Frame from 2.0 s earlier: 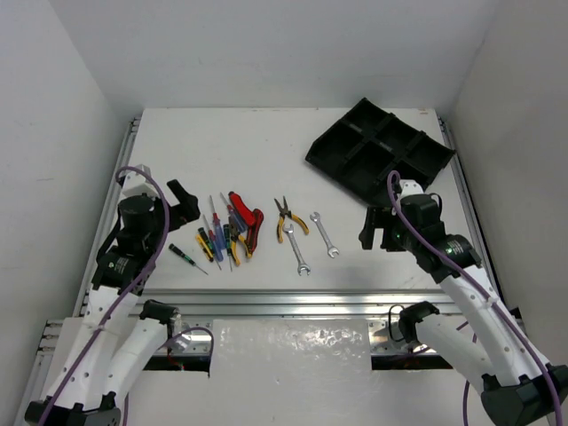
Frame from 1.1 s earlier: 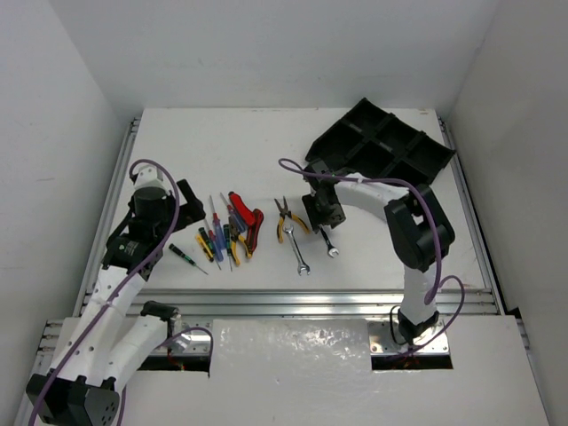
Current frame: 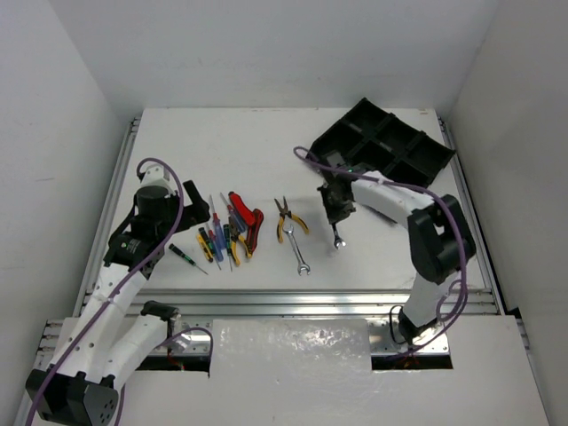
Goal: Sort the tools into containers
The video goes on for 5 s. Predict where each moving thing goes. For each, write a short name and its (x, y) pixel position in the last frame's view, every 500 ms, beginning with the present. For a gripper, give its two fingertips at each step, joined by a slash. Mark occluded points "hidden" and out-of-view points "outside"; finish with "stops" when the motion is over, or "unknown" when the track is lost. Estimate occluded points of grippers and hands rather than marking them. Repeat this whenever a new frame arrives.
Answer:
small silver wrench: (335, 226) (388, 196) (399, 190) hidden (396, 195) stops
large silver wrench: (296, 249) (296, 249) (296, 249) (296, 249) (296, 249) (295, 250) (301, 246) (330, 226) (380, 196) (396, 189) (400, 194)
robot's right gripper: (334, 221)/(334, 221) (398, 190)/(398, 190) (395, 181)/(407, 185) (335, 187)/(350, 186) (295, 245)/(306, 240) (291, 247)/(299, 244) (296, 247)/(296, 247) (318, 226)/(318, 226) (393, 184)/(393, 184) (391, 183)/(403, 186) (355, 180)/(373, 180)

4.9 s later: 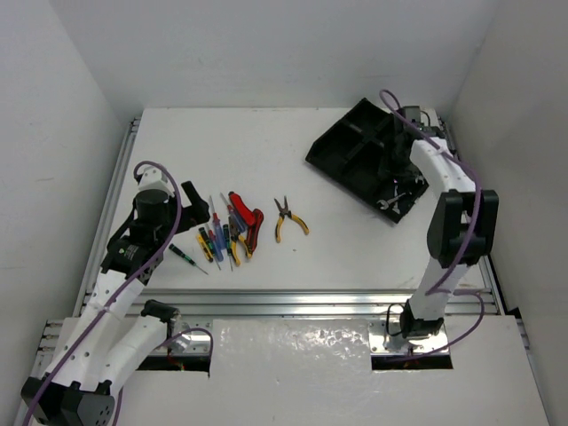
yellow long-nose pliers: (288, 219) (288, 219) (289, 219) (293, 215) (318, 189) (357, 175) stops
robot's left gripper: (175, 214)/(206, 204) (172, 213)/(203, 203) (172, 213)/(203, 203) (173, 213)/(203, 203) (173, 213)/(204, 203) (173, 213)/(204, 203) (176, 215)/(206, 205) (152, 220)/(182, 203) (125, 220)/(151, 196) (131, 218)/(158, 196) (132, 217)/(160, 196)
robot's right gripper: (383, 176)/(399, 179) (297, 206)/(311, 201) (292, 219)/(299, 215) (296, 221)/(296, 221) (330, 189)/(330, 189) (365, 177)/(366, 177) (358, 164)/(374, 166) (254, 230)/(267, 222) (234, 245)/(242, 239) (241, 245)/(247, 241) (248, 245)/(248, 245)

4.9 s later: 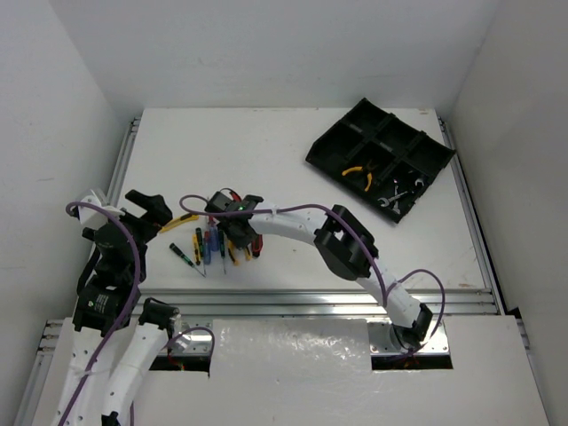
yellow and black pliers: (237, 241) (256, 221) (344, 172) (362, 168) stops
red and black utility knife: (257, 233) (260, 233) (260, 233) (260, 233) (260, 233) (260, 233) (273, 231) (305, 198) (328, 151) hidden hidden
robot's left gripper: (132, 217)/(160, 196) (134, 217)/(162, 196) (141, 215)/(170, 196) (147, 214)/(176, 197) (175, 215)/(205, 204) (183, 215)/(212, 204) (182, 214)/(210, 203) (184, 214)/(213, 203) (187, 213)/(215, 203) (189, 213)/(216, 204) (181, 210)/(209, 200)
robot's right gripper: (244, 244)/(244, 244) (262, 223)/(262, 223) (359, 175)/(359, 175) (365, 167)/(376, 170) (299, 190)/(316, 187) (259, 237)/(277, 229) (263, 234)/(269, 231) (306, 202)/(314, 202) (325, 146)/(332, 148) (322, 146)/(339, 149) (239, 206)/(251, 198)

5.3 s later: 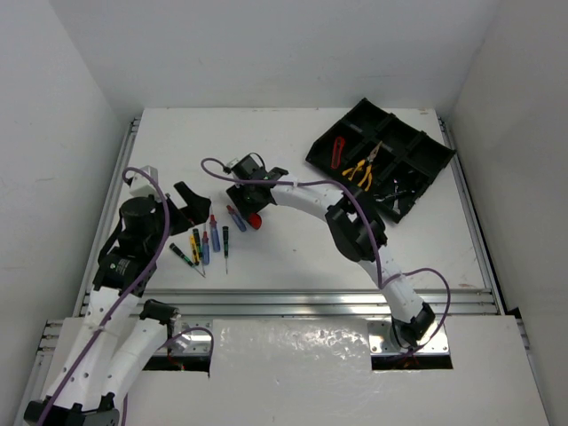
red utility knife: (247, 210) (258, 208) (319, 161) (333, 149) stops
large blue and red screwdriver: (214, 227) (214, 227) (214, 227) (214, 227) (214, 227) (214, 227) (214, 227) (216, 224) (222, 218) (245, 213) (268, 208)
robot's left gripper: (181, 210)/(209, 200) (181, 212)/(209, 202) (182, 212)/(210, 202) (184, 212)/(212, 202) (188, 218)/(216, 207) (210, 213)/(220, 208) (209, 222)/(218, 218) (213, 232)/(216, 231) (221, 218)/(225, 216) (263, 222)/(266, 221) (259, 220)/(281, 213)
robot's right gripper: (243, 215)/(255, 207) (255, 213)/(262, 208) (312, 165)/(321, 165) (329, 144)/(349, 149) (305, 165)/(332, 163) (311, 256)/(334, 252) (313, 257)/(336, 252) (313, 256)/(335, 251) (295, 263)/(312, 254) (255, 240)/(269, 231) (266, 237)/(269, 236)

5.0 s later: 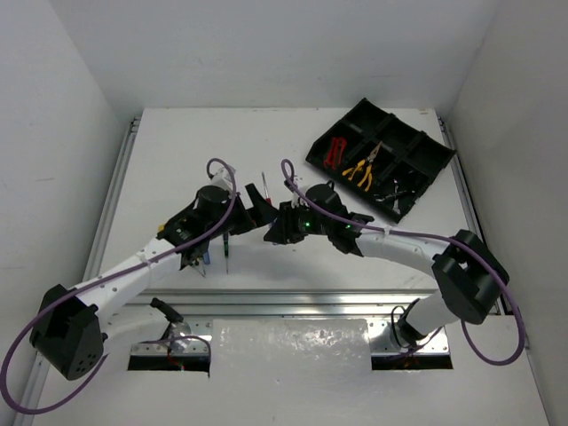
large blue and red screwdriver: (269, 208) hidden hidden hidden (439, 161) stops
blue and red screwdriver: hidden (234, 215) (234, 215) (234, 215) (234, 215) (232, 216) (228, 219) (230, 219) (237, 219) (288, 193) (353, 159)
robot's left gripper: (258, 220)/(281, 213) (199, 202)/(232, 195) (197, 221)/(231, 219) (198, 220)/(231, 218) (175, 219)/(209, 210) (164, 219)/(197, 207) stops
robot's right gripper: (266, 237)/(269, 235) (377, 171)/(381, 174) (419, 153)/(423, 155) (414, 151)/(431, 160) (311, 152)/(332, 152) (242, 221)/(255, 213) (235, 224)/(248, 216) (218, 206)/(238, 203) (235, 212)/(241, 211) (279, 203)/(283, 202) (346, 151)/(350, 150)

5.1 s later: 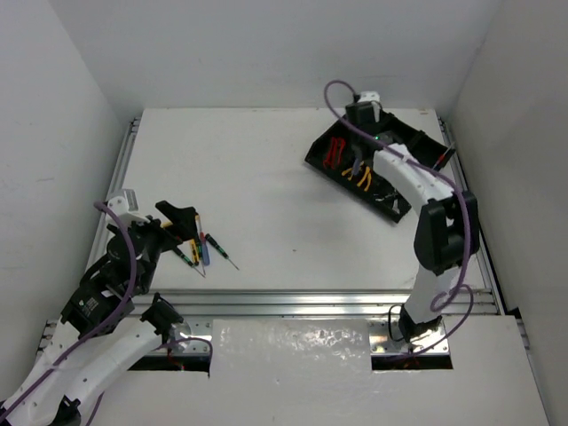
blue and red screwdriver: (360, 155) hidden hidden hidden hidden (418, 153) stops
robot's left gripper: (163, 218)/(195, 207) (167, 217)/(198, 208) (171, 216)/(203, 209) (175, 216)/(207, 209) (185, 218)/(218, 209) (205, 222)/(208, 221) (200, 212)/(206, 208) (197, 217)/(205, 213) (199, 226)/(204, 224) (204, 225)/(204, 225) (202, 216)/(202, 216)
robot's right gripper: (361, 144)/(365, 144) (420, 134)/(424, 135) (435, 138)/(439, 139) (428, 131)/(448, 135) (374, 125)/(403, 129) (306, 205)/(336, 199) (313, 229)/(340, 225) (311, 230)/(338, 226) (312, 234)/(338, 229) (312, 234)/(338, 230) (304, 236)/(328, 231)

